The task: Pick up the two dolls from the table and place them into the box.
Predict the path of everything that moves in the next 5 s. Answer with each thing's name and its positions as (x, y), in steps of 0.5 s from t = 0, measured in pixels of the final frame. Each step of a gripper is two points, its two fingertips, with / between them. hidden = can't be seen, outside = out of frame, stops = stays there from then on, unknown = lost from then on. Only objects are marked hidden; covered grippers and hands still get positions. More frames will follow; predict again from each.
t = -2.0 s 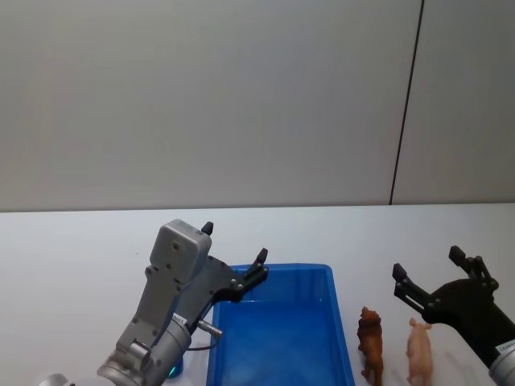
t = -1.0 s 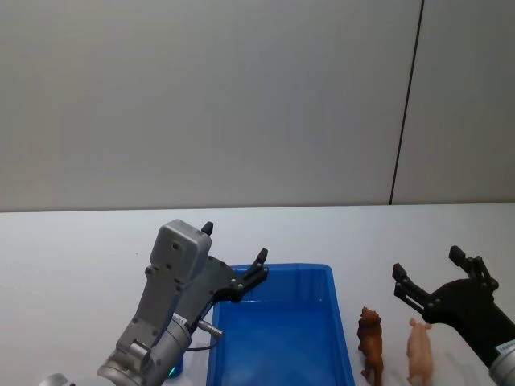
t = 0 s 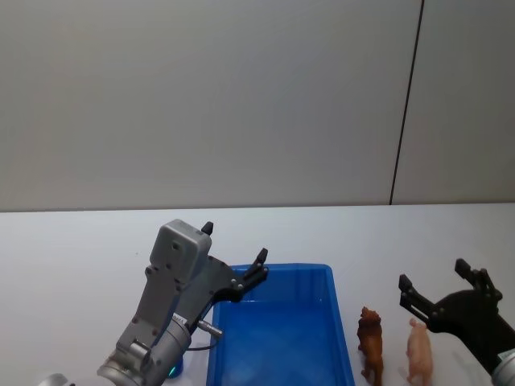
pink toy pig: (419, 352) (419, 352) (419, 352) (419, 352) (420, 352) (424, 350) (427, 348) (426, 335) (410, 289) (360, 260) (280, 333)
robot's right gripper: (402, 281)/(455, 265) (411, 311)/(464, 298) (404, 334)/(456, 321) (404, 348)/(456, 335) (403, 359)/(454, 346) (408, 359)/(452, 350) (422, 356)/(443, 352) (420, 348)/(440, 344) (406, 297)/(426, 291) (354, 272)/(373, 264) (296, 286)/(325, 272)

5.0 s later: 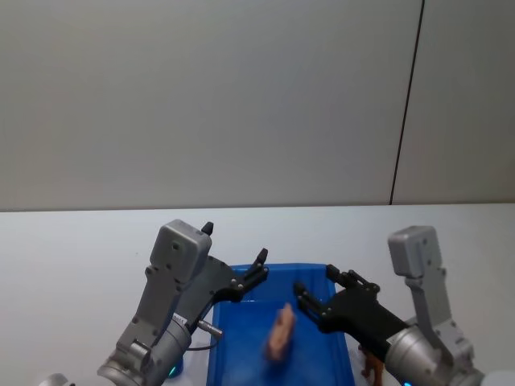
pink toy pig: (280, 333) (270, 349) (270, 349) (270, 349) (270, 349) (270, 349) (270, 349) (270, 349) (270, 349) (265, 350) (259, 351)
brown toy lion: (370, 344) (370, 344) (370, 344) (370, 344) (371, 344) (373, 343) (375, 341) (381, 330) (376, 297) (348, 300) (314, 312)
robot's right gripper: (296, 286)/(325, 272) (293, 283)/(338, 263) (321, 276)/(369, 257) (350, 299)/(400, 282) (361, 335)/(411, 318) (359, 363)/(409, 346) (364, 360)/(397, 350) (378, 345)/(393, 341) (375, 314)/(390, 309) (332, 282)/(347, 276) (300, 278)/(332, 266)

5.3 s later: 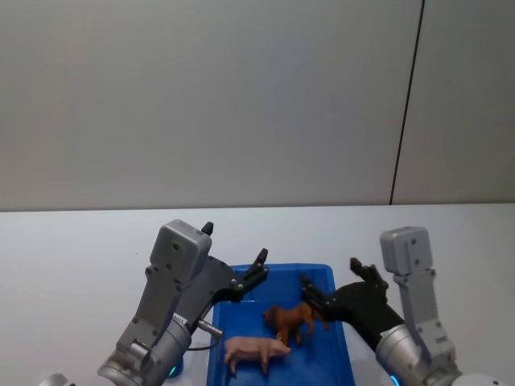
blue chess pawn: (165, 358) (165, 358) (165, 358) (165, 358) (165, 358) (165, 358) (160, 357) (155, 347) (165, 328) (200, 299) (242, 292)
robot's left gripper: (209, 226)/(260, 252) (209, 226)/(260, 252) (198, 235)/(250, 259) (158, 267)/(210, 287) (129, 301)/(180, 318) (132, 319)/(180, 333) (138, 333)/(169, 342) (142, 337)/(157, 342) (150, 310)/(161, 313) (184, 275)/(191, 279) (237, 258)/(250, 266)
robot's right gripper: (306, 278)/(351, 263) (342, 279)/(393, 267) (356, 280)/(408, 269) (361, 280)/(413, 270) stops

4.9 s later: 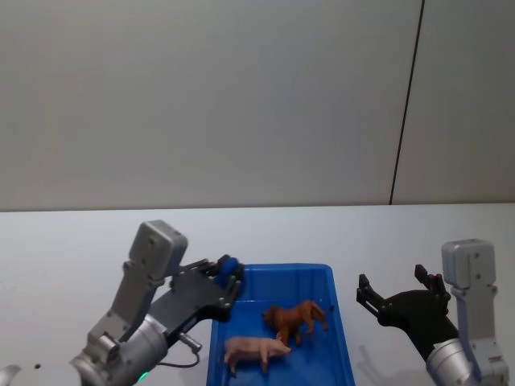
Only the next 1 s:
blue chess pawn: (228, 276) (290, 345) (314, 372)
robot's left gripper: (228, 261)/(237, 267) (250, 248)/(281, 271) (252, 243)/(296, 276)

